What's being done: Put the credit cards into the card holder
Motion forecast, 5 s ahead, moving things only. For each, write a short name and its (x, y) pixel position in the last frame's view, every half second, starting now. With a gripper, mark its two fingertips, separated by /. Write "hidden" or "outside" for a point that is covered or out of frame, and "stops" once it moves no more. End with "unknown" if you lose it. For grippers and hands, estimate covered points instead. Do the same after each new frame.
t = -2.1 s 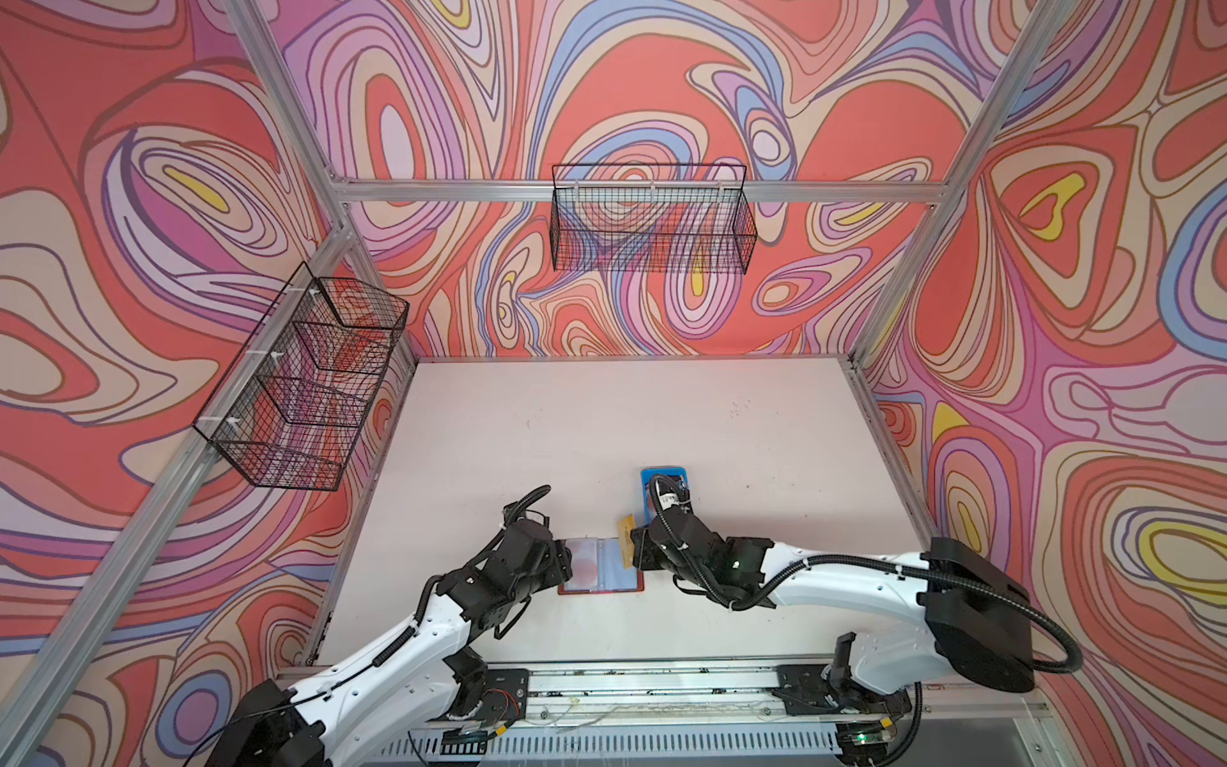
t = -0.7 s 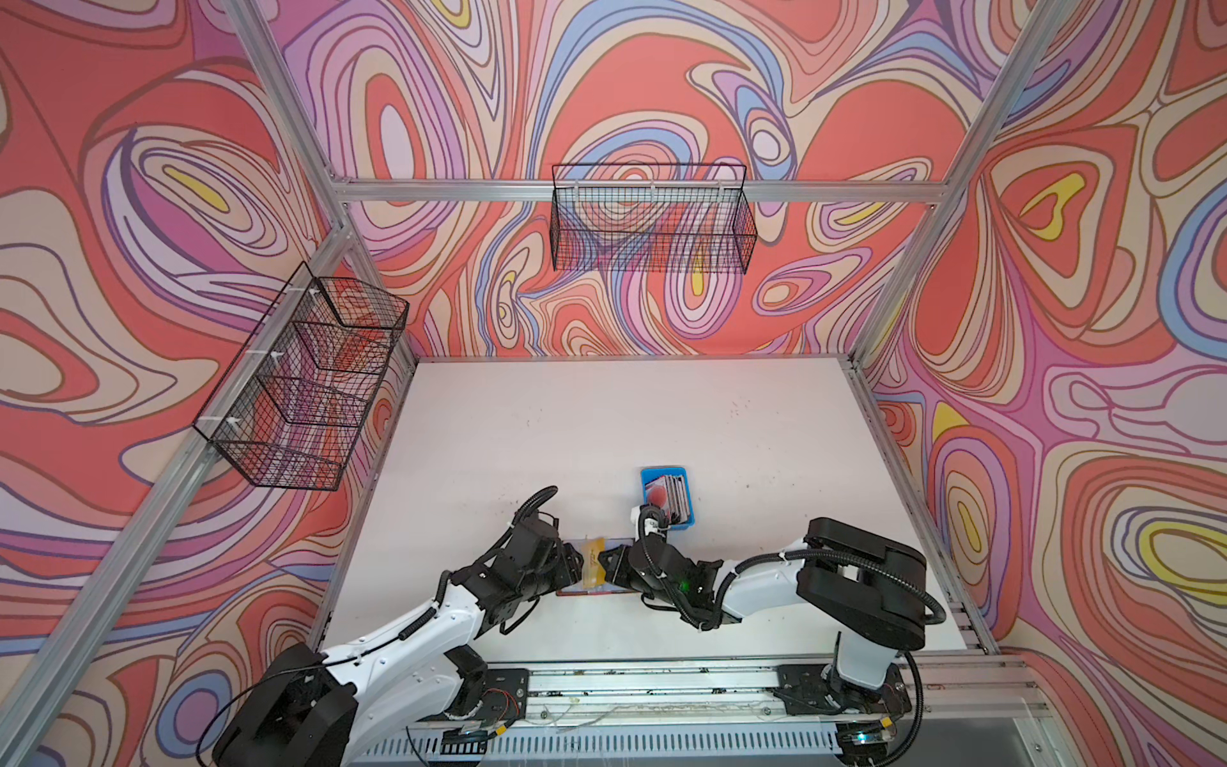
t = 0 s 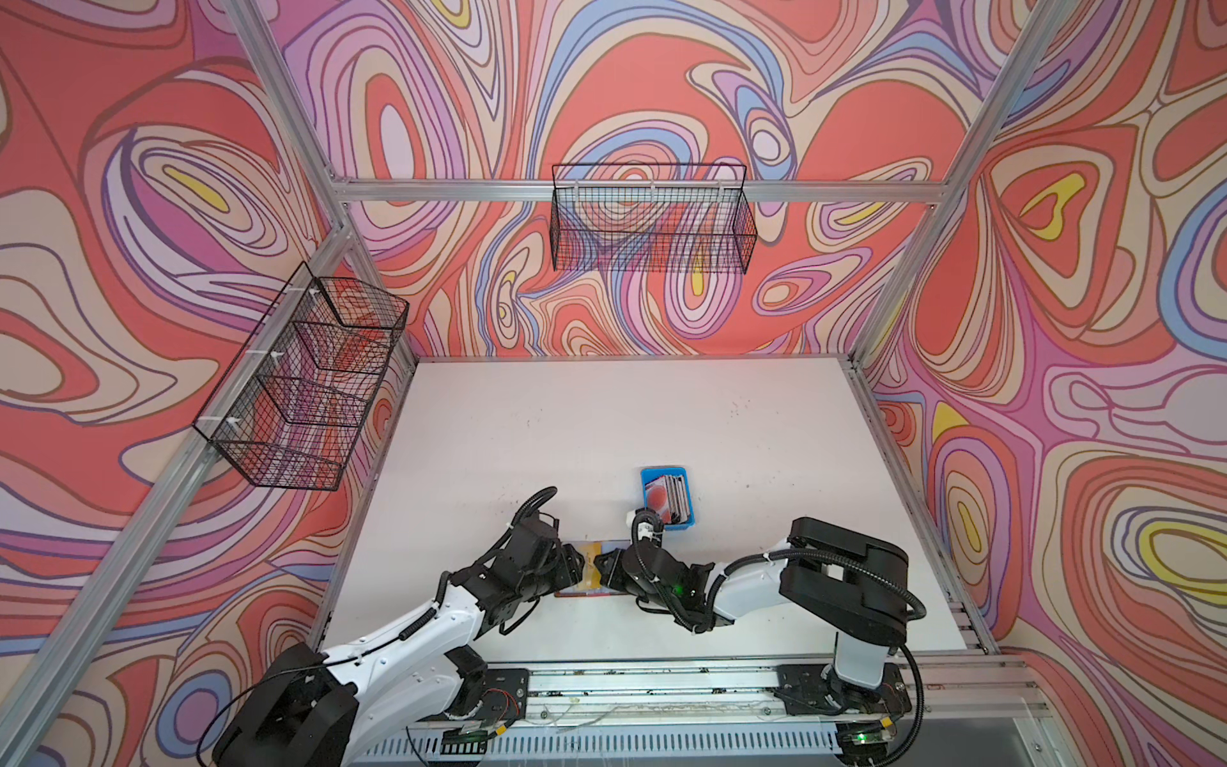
robot's right gripper: (596, 561)/(596, 561) (592, 563)/(596, 564) (596, 561)/(609, 564) (604, 553)/(623, 557) (593, 562)/(608, 565) (590, 565)/(600, 567) (584, 564)/(590, 565) (591, 559)/(607, 561) (646, 544)/(662, 548) (670, 556)/(681, 559) (660, 556)/(668, 559)

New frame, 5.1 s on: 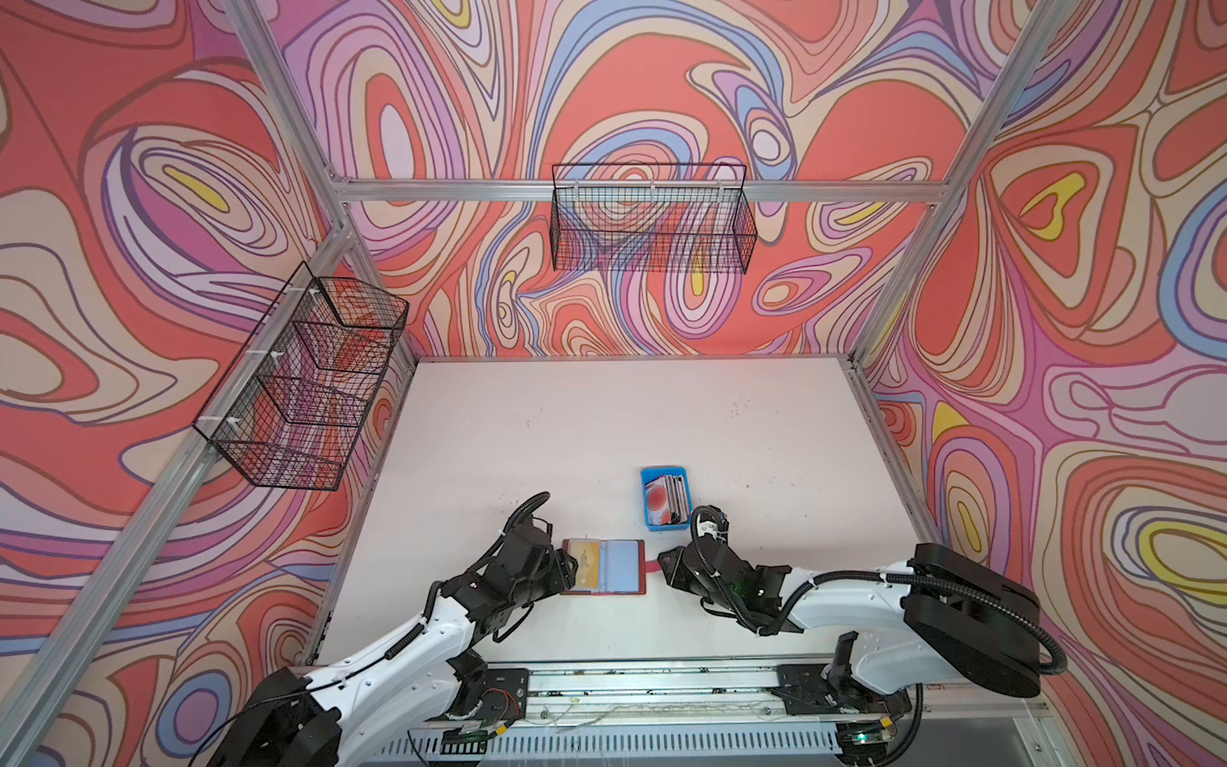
robot's left gripper: (552, 572)/(576, 564) (562, 570)/(585, 561) (575, 558)/(597, 551) (592, 556)/(611, 550) (606, 557)/(625, 554) (609, 562)/(629, 559) (609, 563)/(630, 560) (608, 556)/(629, 552) (563, 536)/(585, 529) (570, 559)/(586, 552) (590, 557)/(603, 553)
robot's right gripper: (660, 557)/(667, 560) (660, 562)/(660, 562) (650, 560)/(650, 560) (641, 562)/(641, 562) (625, 563)/(625, 563) (636, 561)/(636, 561) (652, 554)/(652, 554) (633, 555)/(633, 555) stops

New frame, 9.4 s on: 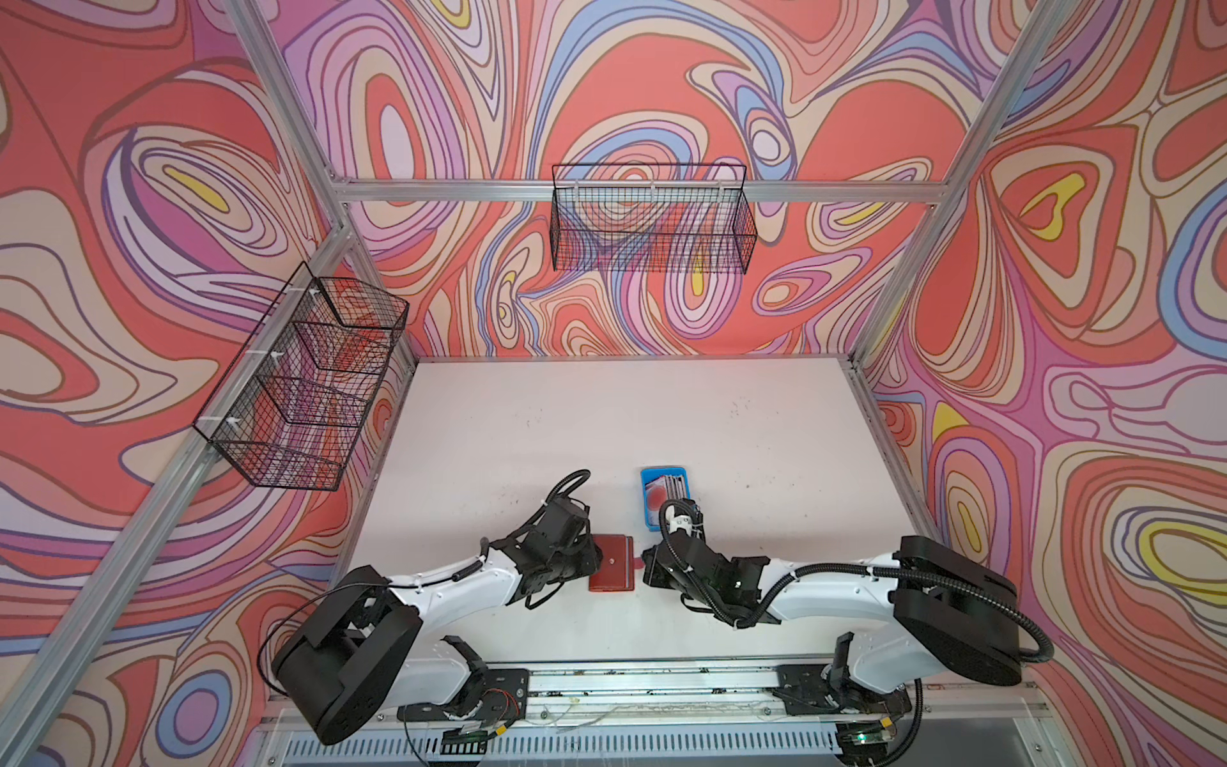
robot's right gripper: (644, 555)/(644, 555) (644, 554)/(644, 554) (644, 553)/(644, 553) (644, 553)/(644, 553) (630, 546)/(630, 546) (620, 548)/(620, 548) (618, 552)/(618, 552) (616, 553)/(616, 553) stops

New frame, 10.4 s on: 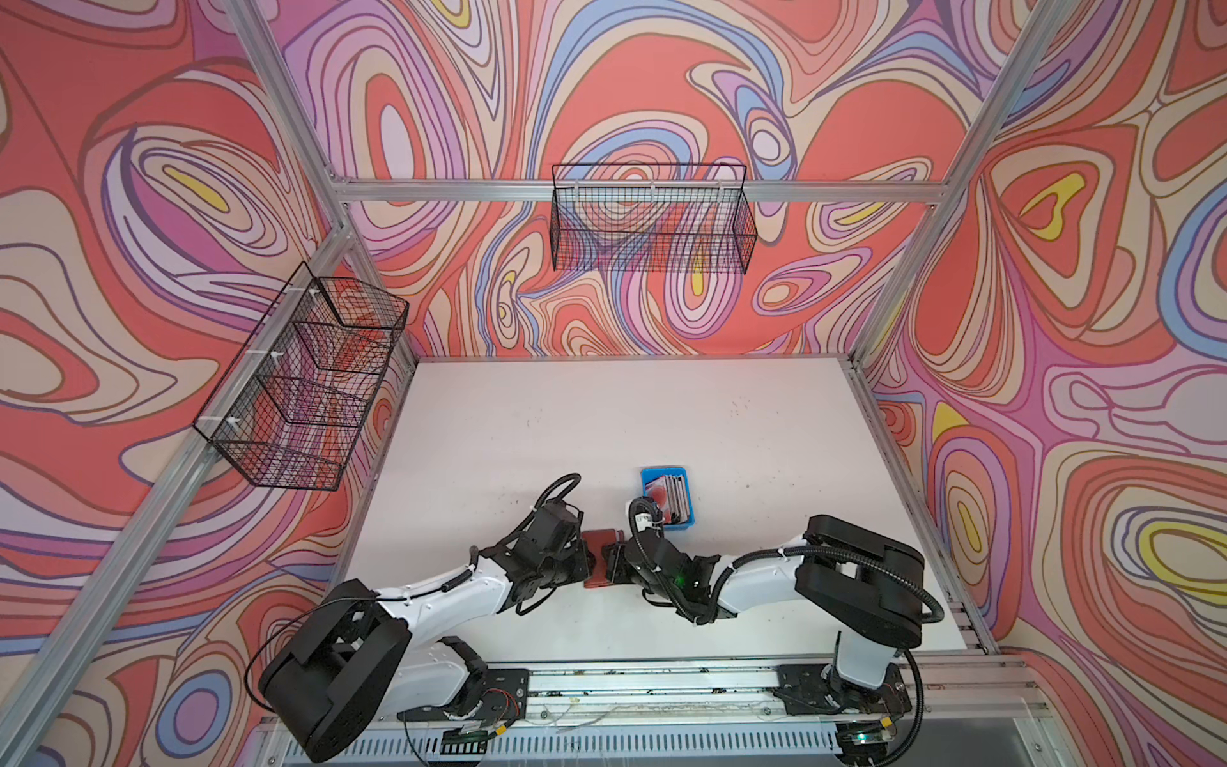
robot's left gripper: (587, 563)/(595, 561) (586, 563)/(595, 561) (586, 563)/(595, 561) (586, 564)/(595, 561) (586, 564)/(595, 561) (586, 564)/(594, 561) (556, 552)/(577, 547) (510, 490)/(560, 482) (470, 468)/(519, 464) (458, 469)/(506, 463) (455, 469)/(503, 463)
robot's right gripper: (602, 550)/(602, 550) (603, 550)/(603, 550) (602, 550)/(602, 550) (602, 551)/(602, 551) (603, 554)/(603, 554) (602, 556)/(602, 556) (576, 538)/(599, 534) (705, 403)/(752, 419) (792, 440)/(839, 457) (791, 452)/(839, 465) (785, 443)/(830, 453)

